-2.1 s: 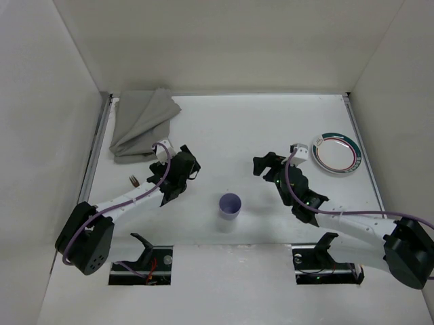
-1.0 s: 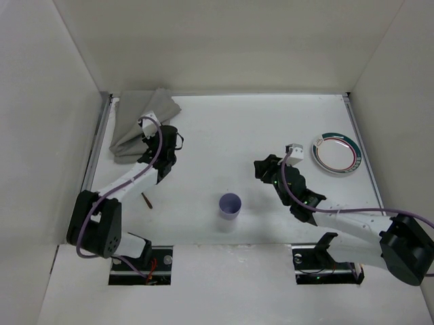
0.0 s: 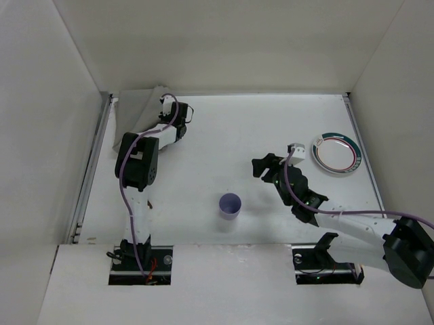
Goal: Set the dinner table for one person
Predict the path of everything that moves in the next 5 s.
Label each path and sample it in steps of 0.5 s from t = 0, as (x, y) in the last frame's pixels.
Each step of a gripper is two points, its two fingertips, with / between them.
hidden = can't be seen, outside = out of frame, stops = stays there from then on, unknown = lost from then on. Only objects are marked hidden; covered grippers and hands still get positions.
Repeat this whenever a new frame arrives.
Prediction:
grey cloth placemat: (141, 123) (184, 127) (205, 127) (205, 127) (205, 127) (205, 127) (205, 127) (205, 128) (207, 131) (223, 132) (231, 132)
robot's left gripper: (169, 130)/(171, 129) (215, 133)/(217, 133) (216, 132)/(228, 131) (167, 143)/(178, 136) (141, 160)/(145, 154) (140, 162)/(144, 157) (139, 162)/(143, 156) (139, 167)/(145, 157) (168, 167)/(178, 159) (177, 166)/(182, 162) (179, 162)/(181, 160)
robot's right gripper: (253, 159)/(267, 162) (254, 159)/(268, 161) (257, 161)/(263, 162) (220, 162)/(226, 161) (176, 158)/(192, 152) (169, 152)/(184, 147) (173, 152)/(187, 147) (181, 149)/(182, 149) (212, 116)/(213, 116) (264, 139)/(265, 139) (278, 143)/(279, 143)

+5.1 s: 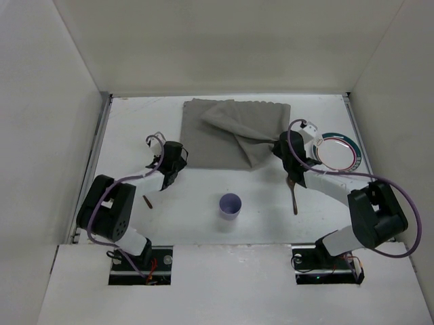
robot's left gripper: (176, 163)/(180, 160) (195, 134)/(205, 126) (209, 135)/(219, 128) (220, 125)/(222, 124) (279, 101)/(291, 99) (231, 122)/(245, 118) (181, 142)/(194, 137) (176, 150)/(181, 147) (179, 150)/(181, 148) (178, 152)/(179, 150) (166, 147)/(167, 146)
robot's right gripper: (277, 142)/(277, 143) (259, 139)/(259, 139) (262, 158)/(262, 158) (263, 156)/(276, 163) (275, 156)/(290, 166) (279, 159)/(284, 163) (296, 148)/(304, 157) (286, 139)/(297, 149) (279, 133)/(288, 143) (275, 135)/(275, 135) (271, 128)/(271, 128)

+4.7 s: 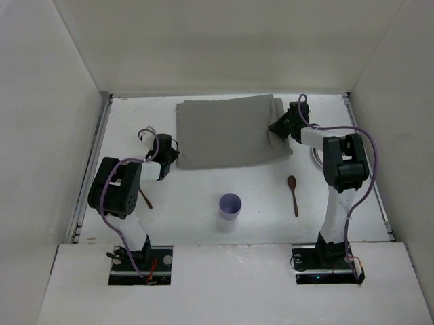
grey cloth placemat: (231, 133) (231, 133) (231, 133) (228, 133) (227, 133) (227, 133) (227, 133) (226, 140) (225, 150) stops
robot's left gripper: (172, 152)/(173, 151) (168, 151)/(173, 146) (176, 158)/(178, 157) (169, 154)/(170, 153) (167, 150)/(174, 144) (174, 166)/(184, 158) (183, 164)/(188, 159) (184, 167)/(186, 166) (177, 186)/(180, 184) (168, 182)/(179, 174) (180, 164)/(194, 158)
robot's right gripper: (270, 128)/(270, 128) (275, 129)/(279, 134) (291, 117)/(298, 124) (273, 141)/(275, 143) (265, 133)/(274, 139) (259, 163)/(269, 168) (262, 163)/(267, 168) (265, 168)/(265, 168) (262, 188)/(263, 189) (262, 180)/(275, 191) (305, 147)/(307, 149)

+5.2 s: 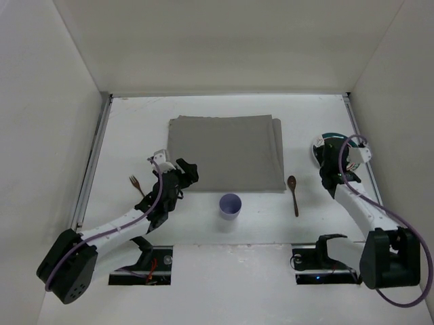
green-rimmed white plate: (336, 153) (336, 153) (336, 152) (332, 142) (302, 127) (225, 141) (223, 148) stops
purple cup: (230, 206) (230, 206) (230, 206) (230, 206) (230, 206) (230, 206) (230, 206) (230, 206) (230, 206) (234, 180) (245, 121)
robot's left gripper: (180, 169)/(194, 164) (179, 169)/(193, 164) (179, 170)/(193, 164) (177, 168)/(190, 162) (177, 165)/(190, 159) (171, 163)/(184, 158) stops
robot's right gripper: (323, 146)/(327, 155) (339, 165)/(341, 176) (340, 169)/(340, 173) (342, 166)/(342, 166) (315, 132)/(315, 132) (246, 144)/(246, 144) (245, 154)/(246, 156) (245, 151)/(257, 156) (236, 187)/(249, 181) (237, 195)/(237, 195) (255, 120)/(255, 120)

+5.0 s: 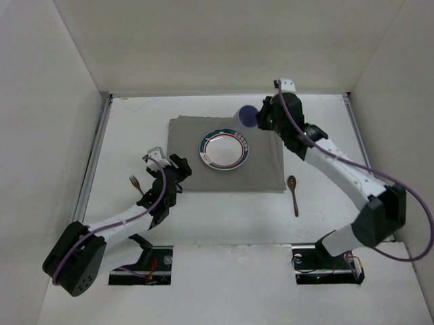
purple cup: (245, 118) (261, 122) stops
wooden spoon: (294, 195) (294, 195) (294, 195) (294, 195) (294, 195) (294, 195) (294, 195) (294, 194) (276, 169) (257, 157) (256, 158)
robot's right gripper: (257, 116)/(257, 116) (275, 120)/(275, 120) (273, 121)/(273, 121) (268, 114)/(281, 116) (293, 146)/(294, 147) (287, 187)/(295, 191) (293, 193)/(299, 196) (293, 196)/(293, 196) (286, 163)/(286, 163) (254, 161)/(254, 161) (258, 154)/(258, 154)

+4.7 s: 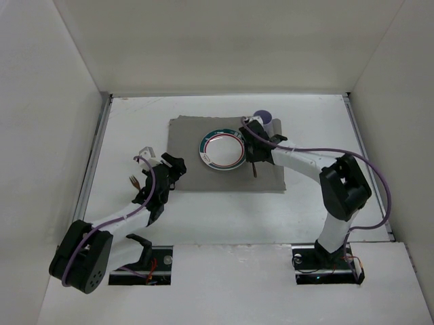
wooden fork: (140, 191) (140, 191) (140, 191) (140, 191) (140, 191) (140, 191) (140, 191) (140, 191) (158, 177) (181, 160) (188, 156)
robot's left gripper: (169, 166)/(181, 159) (170, 167)/(182, 159) (170, 167)/(182, 159) (170, 167)/(182, 159) (173, 162)/(176, 161) (135, 182)/(142, 176) (136, 194)/(142, 190) (141, 195)/(145, 192) (143, 183)/(145, 182) (186, 152)/(188, 152) (187, 159)/(189, 159)
robot's right gripper: (252, 157)/(252, 157) (259, 157)/(259, 157) (260, 157)/(262, 157) (259, 154)/(271, 154) (251, 166)/(251, 166) (243, 170)/(249, 169) (238, 174)/(245, 173) (236, 176)/(243, 174) (237, 175)/(243, 173) stops

